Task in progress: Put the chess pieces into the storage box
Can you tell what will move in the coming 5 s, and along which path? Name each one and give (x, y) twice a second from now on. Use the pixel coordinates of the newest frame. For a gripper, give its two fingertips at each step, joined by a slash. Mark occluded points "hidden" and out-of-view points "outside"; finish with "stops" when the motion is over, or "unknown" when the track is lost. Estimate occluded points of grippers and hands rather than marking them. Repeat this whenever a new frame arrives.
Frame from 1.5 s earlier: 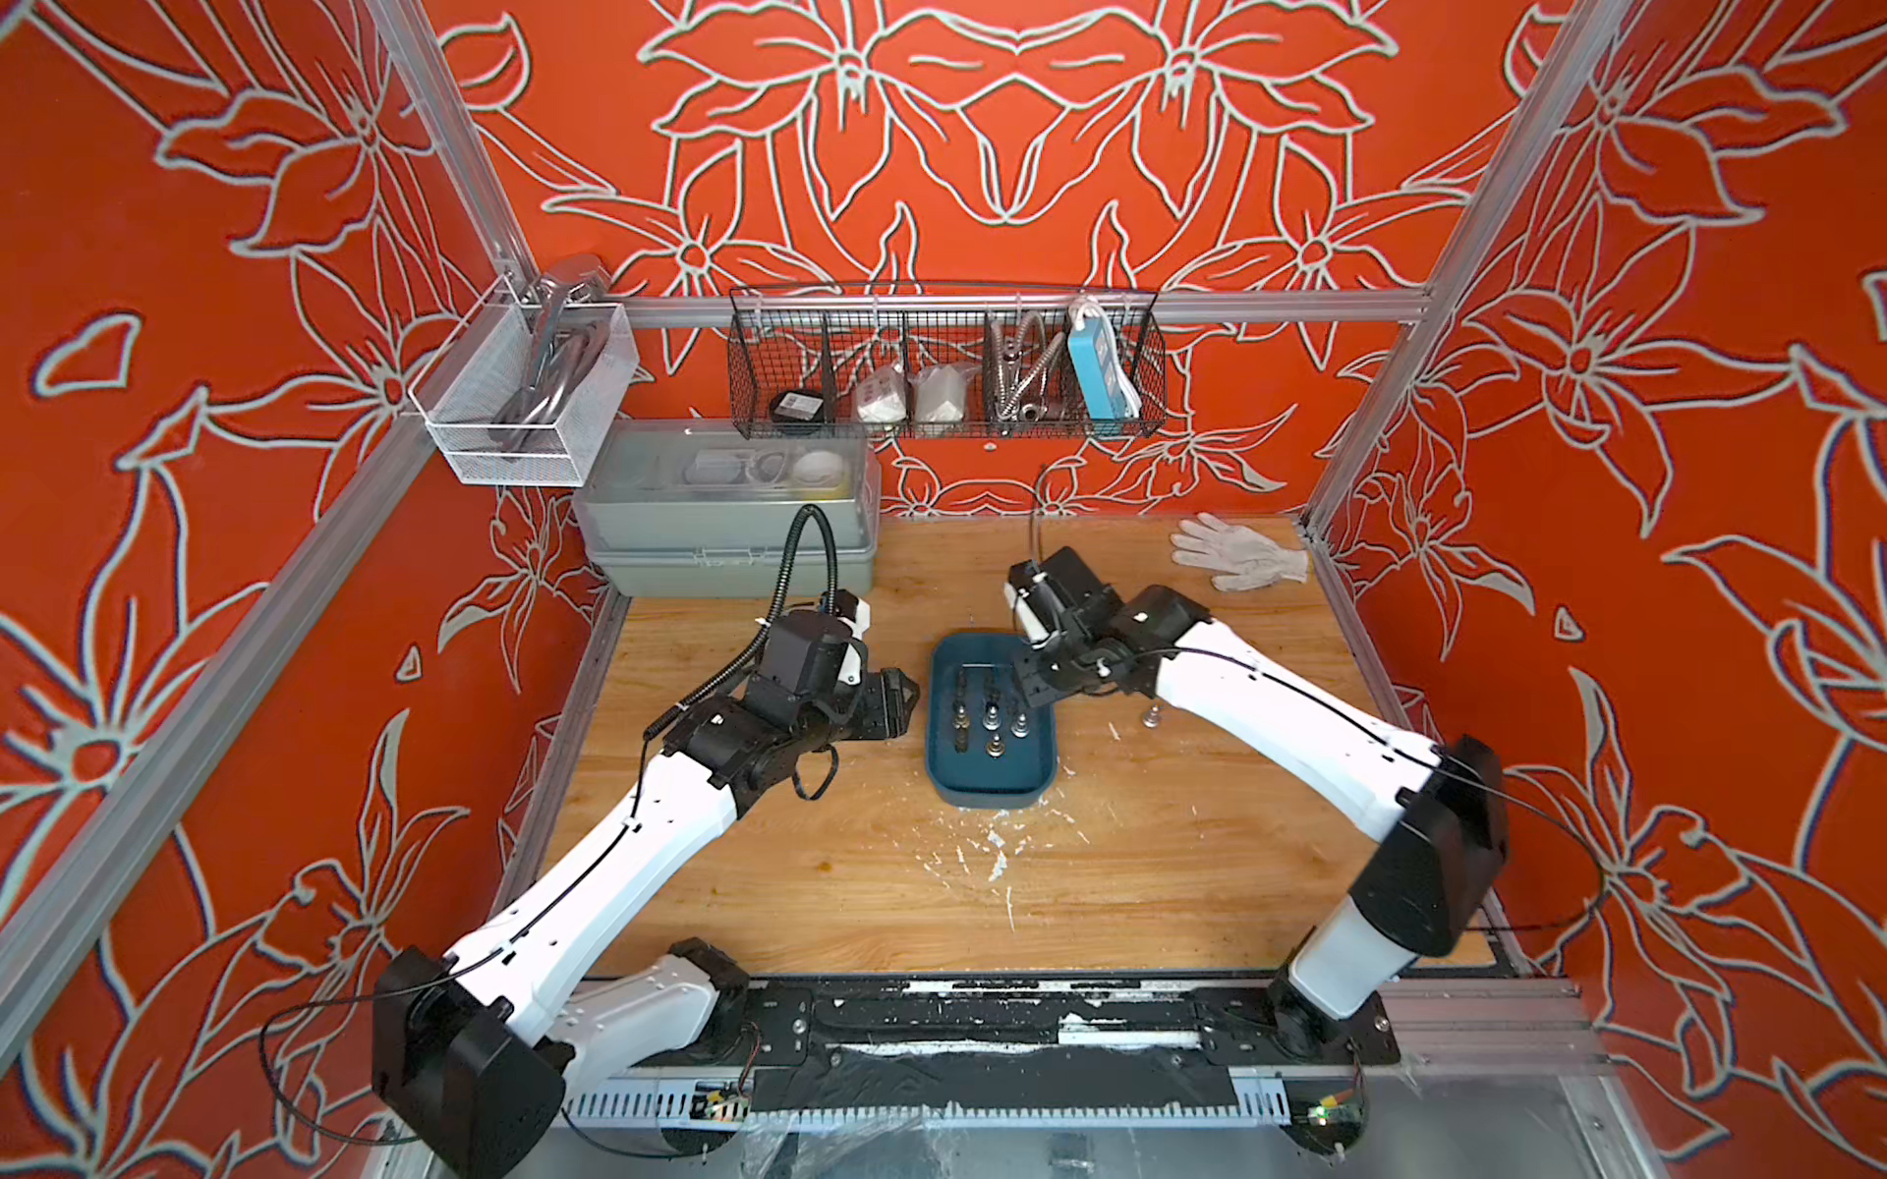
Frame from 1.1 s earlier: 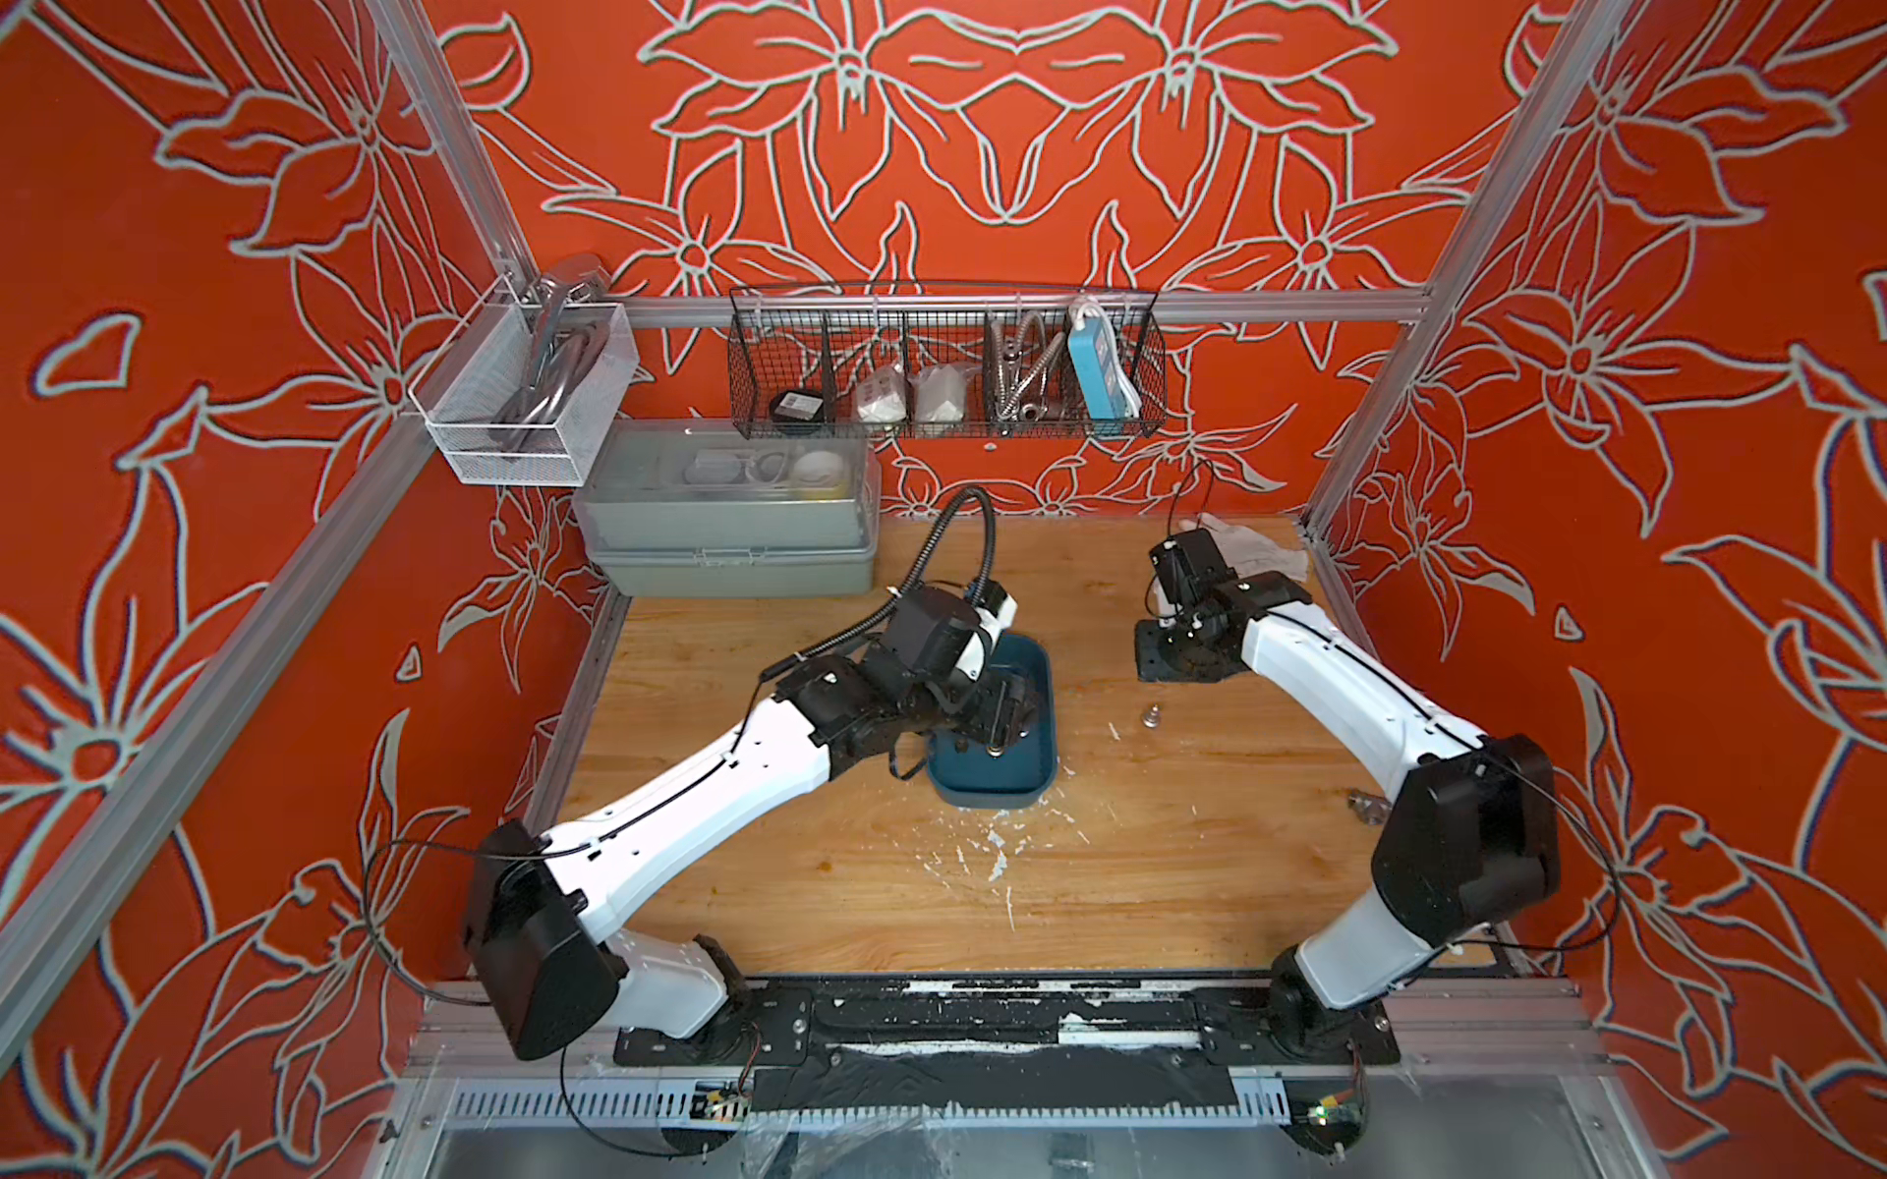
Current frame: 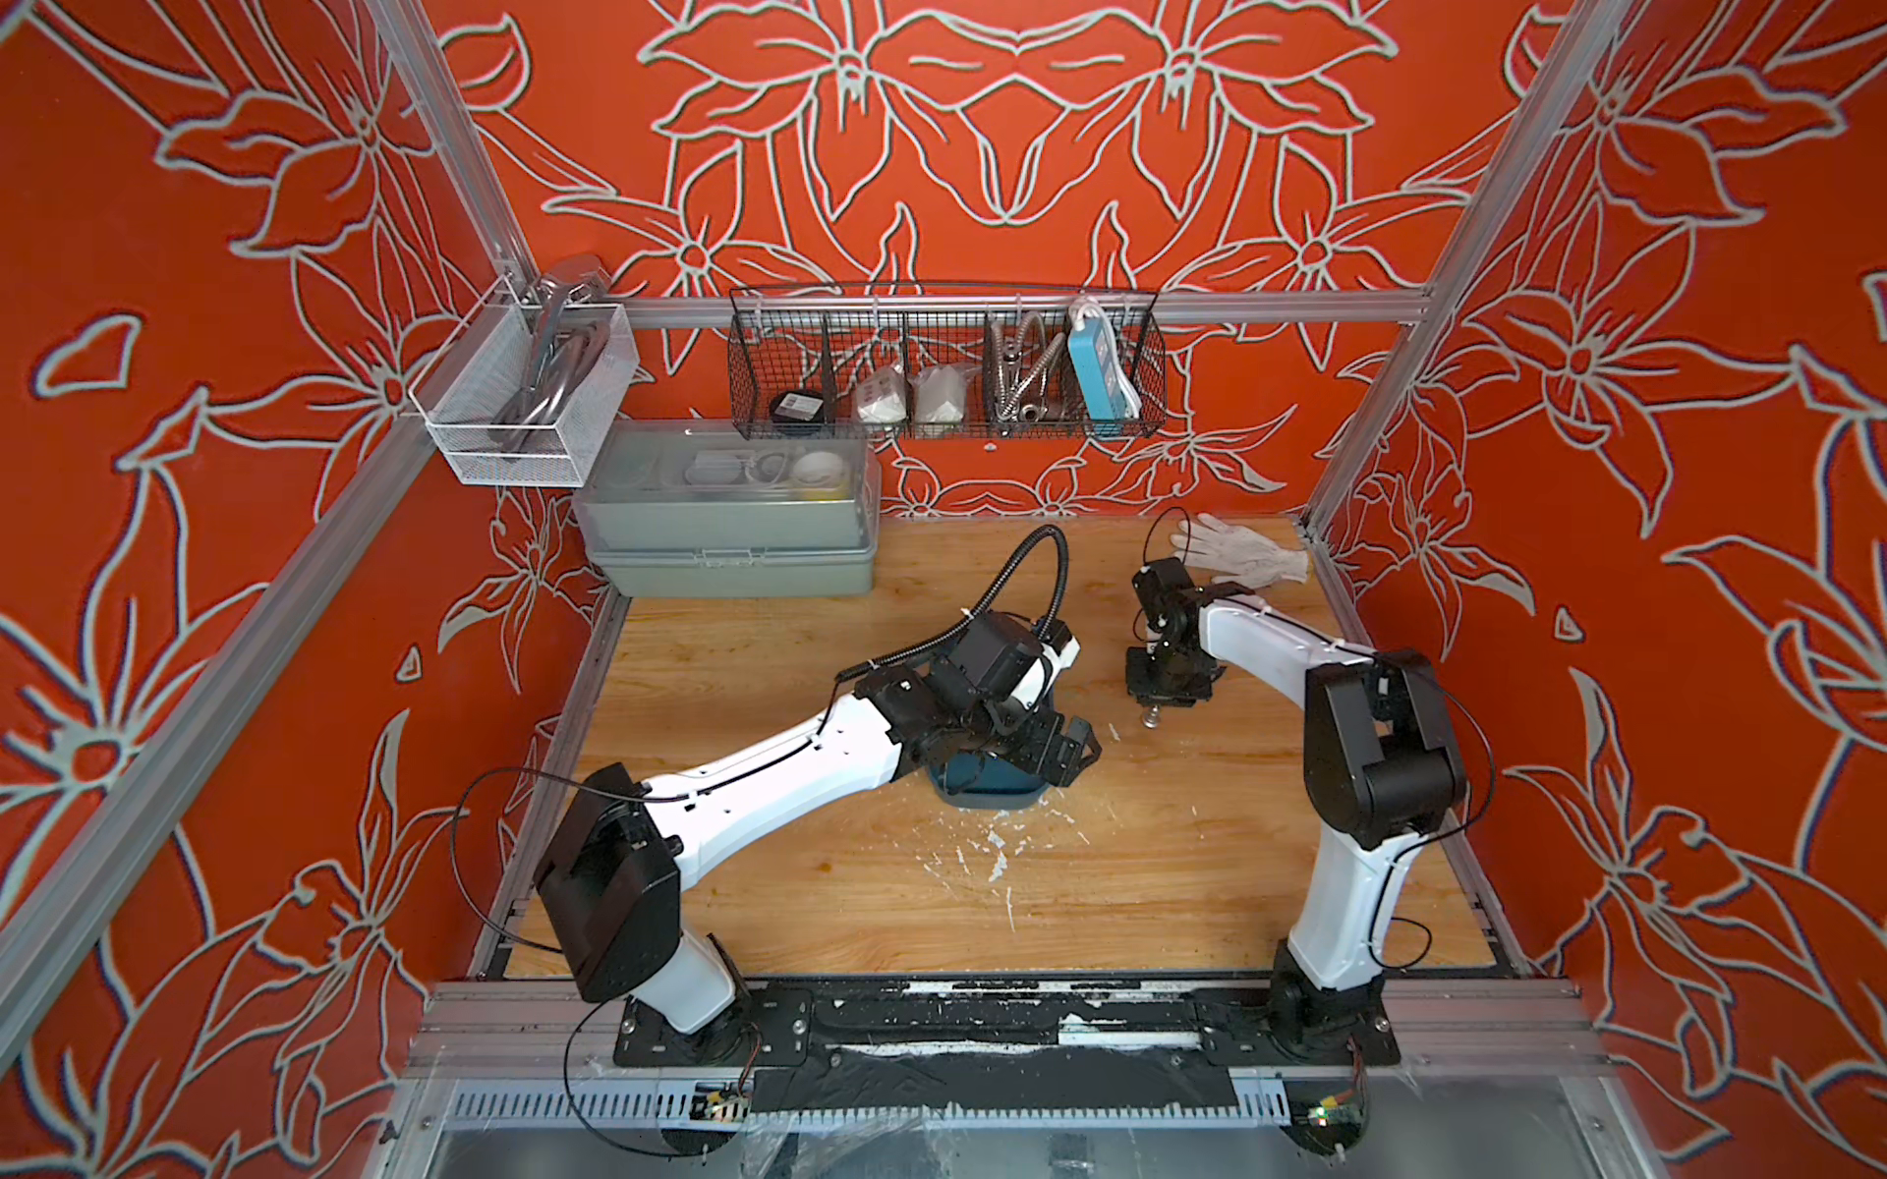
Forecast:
small silver chess piece: (1150, 716) (1150, 716) (1150, 716) (1150, 716) (1135, 711) (1126, 707) (1032, 752) stops
robot's left gripper: (1036, 723)/(1097, 754) (1035, 722)/(1096, 753) (1033, 721)/(1095, 752) (1031, 719)/(1094, 750) (1030, 719)/(1093, 750) (921, 681)/(985, 685) (852, 725)/(915, 719) (852, 727)/(915, 721) (852, 727)/(915, 720) (850, 723)/(914, 716) (807, 701)/(879, 690)
robot's right gripper: (1143, 700)/(1163, 702) (1145, 703)/(1160, 704) (1145, 703)/(1159, 704) (1143, 706)/(1157, 707) (1145, 707)/(1154, 708) (1080, 697)/(1090, 696) (1028, 726)/(1037, 723) (1017, 744)/(1026, 740) (1012, 745)/(1022, 741) (1006, 744)/(1025, 735) (1046, 682)/(1087, 668)

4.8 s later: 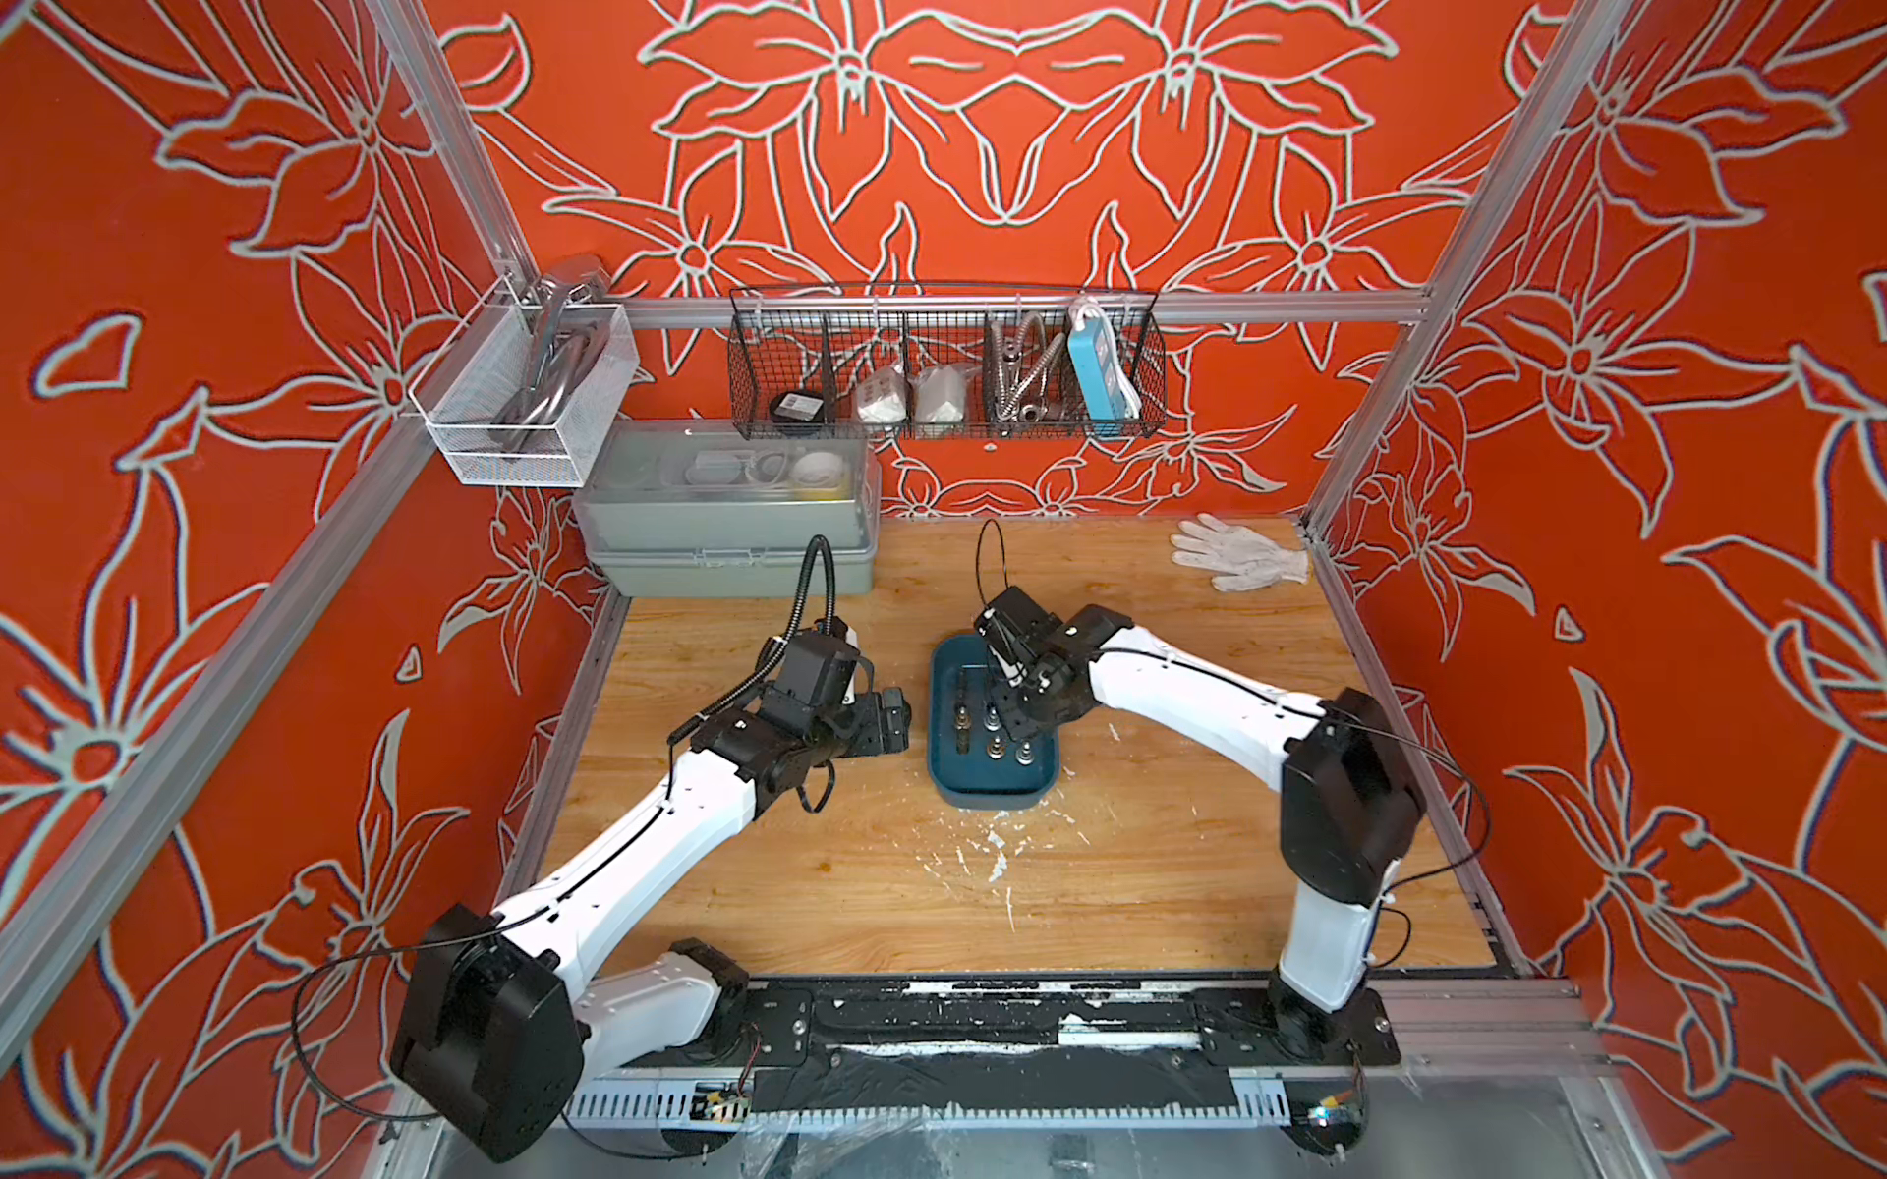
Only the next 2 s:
robot's left gripper: (841, 718)/(906, 711) (732, 728)/(810, 714) (700, 719)/(774, 702) (718, 718)/(788, 708) (724, 702)/(793, 695)
robot's right gripper: (1013, 723)/(1038, 712) (1178, 681)/(1246, 680) (1208, 691)/(1279, 691) (1225, 694)/(1294, 698) (1221, 687)/(1298, 693)

